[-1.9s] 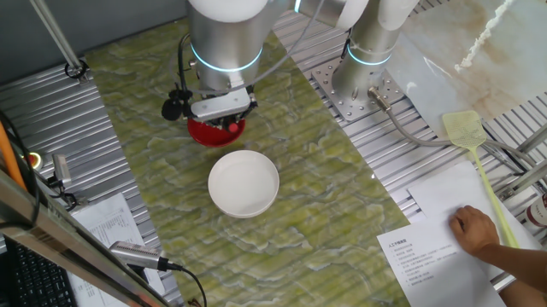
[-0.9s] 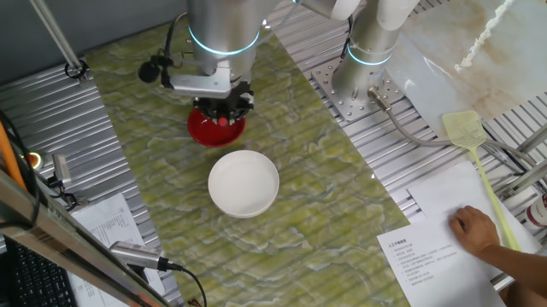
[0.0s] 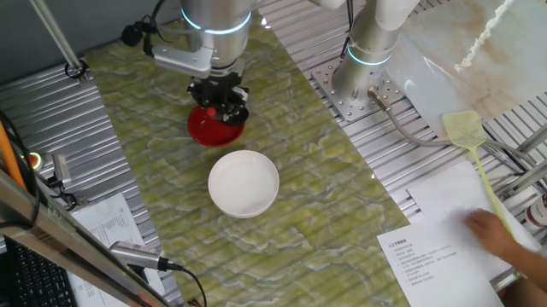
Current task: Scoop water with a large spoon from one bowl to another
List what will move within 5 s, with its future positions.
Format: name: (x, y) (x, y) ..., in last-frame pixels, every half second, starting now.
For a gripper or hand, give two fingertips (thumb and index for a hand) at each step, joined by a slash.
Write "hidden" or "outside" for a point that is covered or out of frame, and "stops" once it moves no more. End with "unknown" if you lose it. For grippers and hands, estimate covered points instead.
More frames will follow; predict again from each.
black spoon with red tip: (226, 114) (226, 113) (227, 112) (227, 112) (227, 113) (224, 111) (220, 109) (208, 108) (202, 111) (202, 113) (201, 116)
human hand: (465, 221)/(470, 212) outside outside outside outside outside outside (462, 245)/(469, 240) (443, 233)/(449, 228) stops
gripper: (222, 116)/(214, 113) (222, 116)/(214, 113) (222, 115)/(214, 112) (222, 115)/(213, 112) (221, 116)/(214, 112) (220, 115)/(212, 111) (213, 110)/(205, 107) (201, 109)/(193, 106) (198, 113)/(190, 111) (197, 117)/(189, 115) (198, 122)/(190, 120)

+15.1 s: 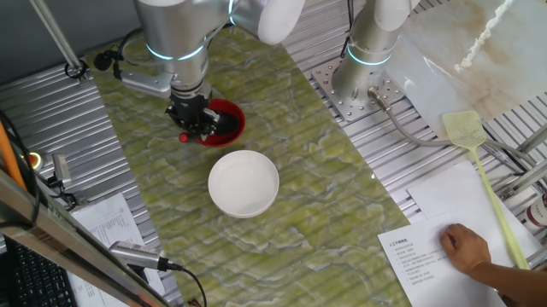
black spoon with red tip: (208, 129) (209, 129) (209, 130) (206, 139) (203, 148) (199, 157) stops
human hand: (442, 234)/(448, 228) (442, 234)/(448, 228) (442, 234)/(448, 228) (442, 234)/(448, 228) (442, 234)/(448, 228) (442, 234)/(448, 228) (435, 232)/(440, 226) (428, 231)/(432, 223) (407, 208)/(410, 200) (401, 202)/(409, 196) (400, 202)/(408, 196)

